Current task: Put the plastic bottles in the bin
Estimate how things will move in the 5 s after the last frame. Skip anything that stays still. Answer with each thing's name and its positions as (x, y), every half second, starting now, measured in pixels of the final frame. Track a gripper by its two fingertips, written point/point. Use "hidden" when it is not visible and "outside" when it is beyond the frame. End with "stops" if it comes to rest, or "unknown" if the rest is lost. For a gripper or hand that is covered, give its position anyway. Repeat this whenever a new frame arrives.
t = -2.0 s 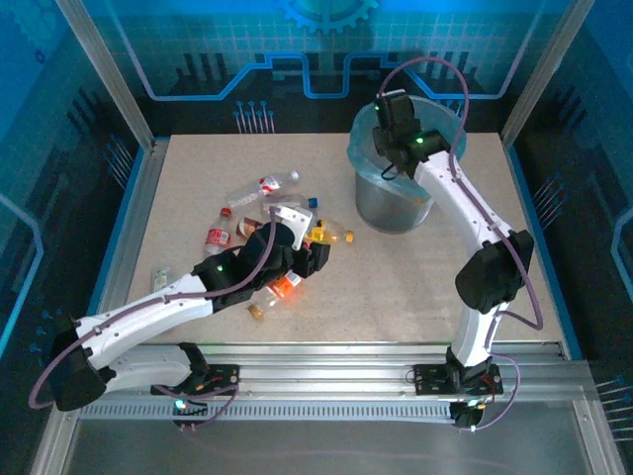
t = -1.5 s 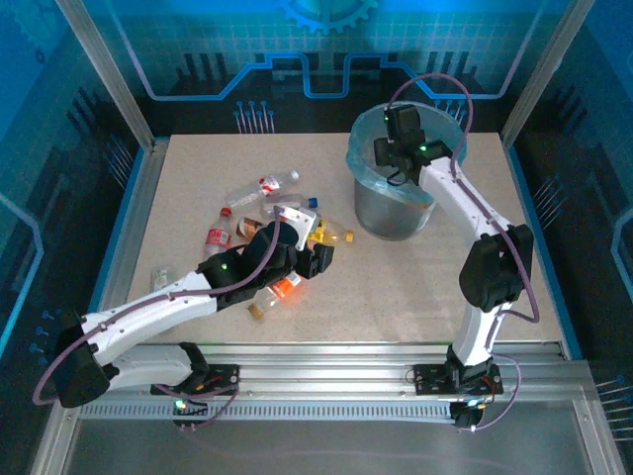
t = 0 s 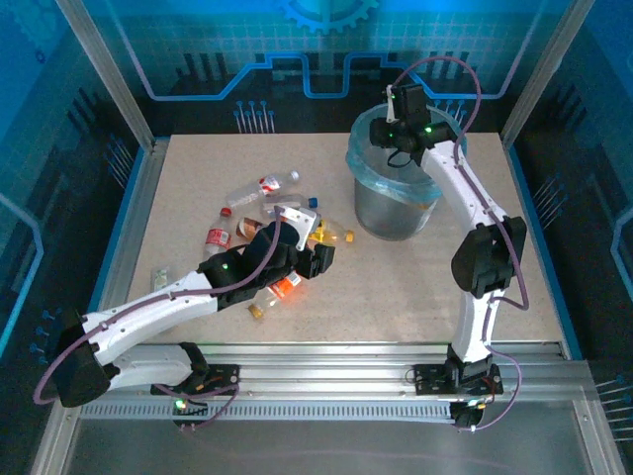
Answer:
orange-label bottle with gold cap: (276, 293) (276, 293) (276, 293) (276, 293) (276, 293) (277, 294) (280, 295) (283, 298) (287, 302) (290, 301) (291, 298)
clear bottle with red label and red cap: hidden hidden hidden (264, 265) (264, 266) (263, 268) (260, 270) (258, 267) (259, 245) (316, 174) (367, 126)
robot's left gripper: (308, 236)/(330, 247) (306, 235)/(329, 246) (273, 228)/(299, 235) (226, 241)/(251, 237) (190, 253)/(211, 238) (176, 255)/(198, 238) (145, 271)/(173, 245) (146, 271)/(174, 246) (144, 262)/(171, 239) (187, 220)/(211, 208) (287, 196)/(316, 205)
robot's right gripper: (376, 132)/(390, 131) (372, 130)/(393, 130) (366, 118)/(397, 115) (275, 206)/(292, 187) (256, 272)/(258, 246) (241, 289)/(236, 262) (244, 292)/(238, 267) (242, 288)/(237, 271) (230, 263)/(227, 245) (273, 162)/(282, 143) (361, 85)/(381, 78)

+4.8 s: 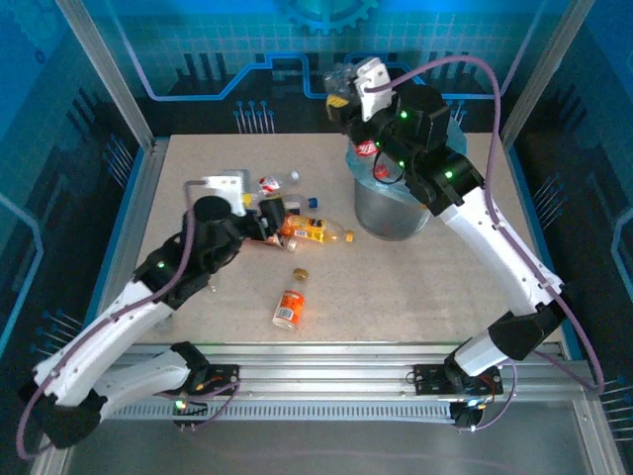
orange-label bottle with gold cap: (292, 300) (289, 295) (289, 286) (295, 276) (298, 274) (296, 275) (295, 275) (295, 276) (296, 280) stops
clear bottle with red label and red cap: (358, 124) (380, 131) (384, 146) hidden hidden hidden hidden hidden hidden hidden hidden
Coca-Cola bottle with red cap: (216, 249) (216, 249) (216, 249) (216, 249) (216, 249) (216, 249) (216, 249) (216, 249) (218, 248) (219, 248) (212, 229)
robot's left gripper: (249, 196)/(278, 197) (299, 202)/(328, 215) (296, 210)/(327, 224) (296, 211)/(328, 224) (298, 213)/(330, 226) (297, 213)/(330, 226) (284, 215)/(318, 227) (255, 247)/(288, 251) (194, 261)/(222, 246) (203, 267)/(229, 254) (208, 262)/(225, 254)
robot's right gripper: (334, 98)/(353, 86) (371, 93)/(391, 89) (379, 119)/(401, 115) (390, 138)/(419, 135) (393, 125)/(417, 125) (391, 145)/(412, 146) (382, 135)/(409, 137) (327, 156)/(355, 146) (287, 207)/(309, 194) stops

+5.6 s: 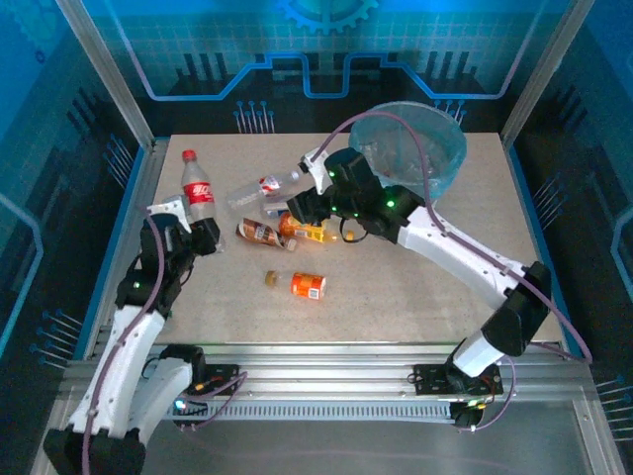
Coca-Cola bottle with red cap: (201, 202) (235, 203) (269, 205) (289, 184) (333, 157) (384, 134) hidden hidden (391, 151) (398, 159) (398, 160)
robot's left gripper: (198, 225)/(211, 221) (250, 220)/(259, 227) (265, 228)/(273, 236) (255, 217)/(279, 240) (241, 213)/(271, 235) (238, 215)/(269, 234) (236, 219)/(268, 235) (238, 220)/(269, 234) (239, 220)/(271, 234) (238, 220)/(270, 234) (228, 224)/(263, 234)
robot's right gripper: (293, 201)/(315, 187) (284, 183)/(302, 166) (275, 182)/(283, 174) (283, 172)/(286, 169) (360, 101)/(368, 98) (382, 103)/(390, 100) (399, 107)/(410, 103) (388, 128)/(399, 122) (381, 123)/(409, 114) (382, 111)/(398, 108) (376, 128)/(392, 126)

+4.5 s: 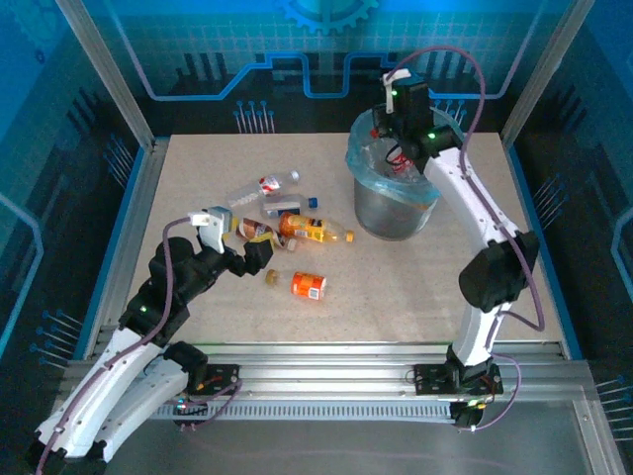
clear bottle with green label: hidden hidden (162, 296) (164, 296) (171, 292) (181, 286) (185, 283) (196, 275) (200, 269) (203, 246) (234, 208)
robot's left gripper: (238, 220)/(270, 234) (228, 224)/(262, 234) (152, 246)/(187, 226) (153, 298)/(175, 267) (165, 289)/(189, 261) (168, 284)/(196, 259) (173, 288)/(203, 268) (186, 283)/(209, 267) (193, 281)/(213, 270) (196, 253)/(214, 244) (232, 217)/(251, 220)
robot's right gripper: (381, 112)/(397, 109) (376, 128)/(392, 126) (363, 122)/(393, 116) (356, 145)/(385, 138) (368, 148)/(397, 143) (366, 152)/(395, 148) (365, 154)/(394, 149) (363, 156)/(391, 151) (363, 160)/(390, 155) (352, 170)/(379, 164) (273, 199)/(291, 177)

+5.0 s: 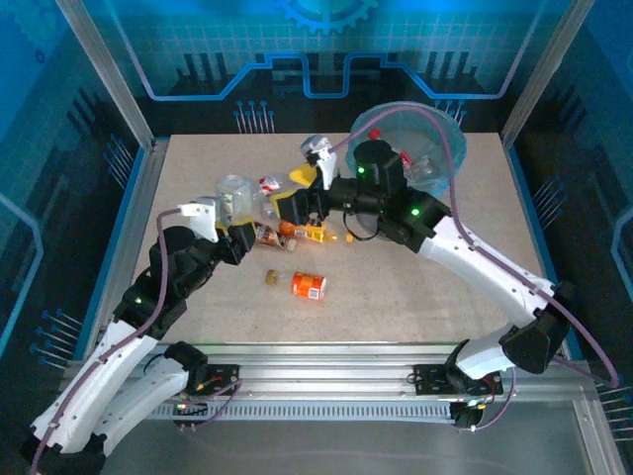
clear bottle with green label: (234, 208) (249, 204) (263, 201) hidden hidden (407, 124) (410, 133) (409, 143) (407, 152) stops
robot's left gripper: (231, 217)/(251, 220) (251, 211)/(271, 219) (247, 205)/(280, 217) (246, 201)/(282, 215) (246, 205)/(282, 218) (243, 209)/(279, 221) stops
robot's right gripper: (274, 199)/(292, 177) (248, 209)/(265, 188) (254, 200)/(265, 189) (342, 121)/(362, 111) (394, 114)/(413, 105) (386, 108)/(405, 99) (400, 126)/(419, 118) (405, 137)/(428, 132) (403, 142)/(430, 136) (400, 114)/(425, 110) (393, 144)/(410, 141)

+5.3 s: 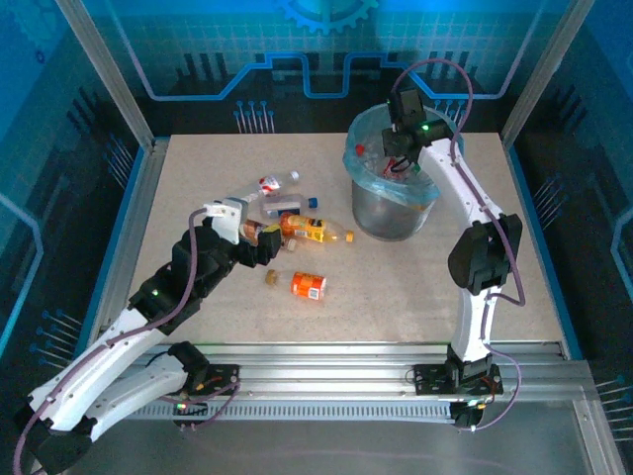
orange-label bottle with gold cap: (298, 283) (298, 283) (298, 283) (299, 282) (303, 277) (304, 261) (304, 230) (302, 229) (306, 233) (308, 224) (350, 171)
robot's left gripper: (239, 214)/(276, 225) (247, 230)/(282, 243) (277, 251)/(295, 284) (284, 273)/(289, 301) (289, 273)/(293, 298) (292, 265)/(297, 283) (292, 233)/(304, 251) (297, 237)/(307, 257) (299, 239)/(309, 260) (290, 226)/(309, 257) (269, 219)/(297, 253)
robot's right gripper: (393, 143)/(411, 141) (387, 125)/(418, 121) (360, 176)/(389, 166) (371, 189)/(399, 177) (371, 195)/(398, 182) (372, 196)/(399, 183) (340, 209)/(363, 187) (312, 230)/(323, 198) (298, 231)/(304, 207) (300, 218)/(308, 199) (340, 163)/(360, 144)

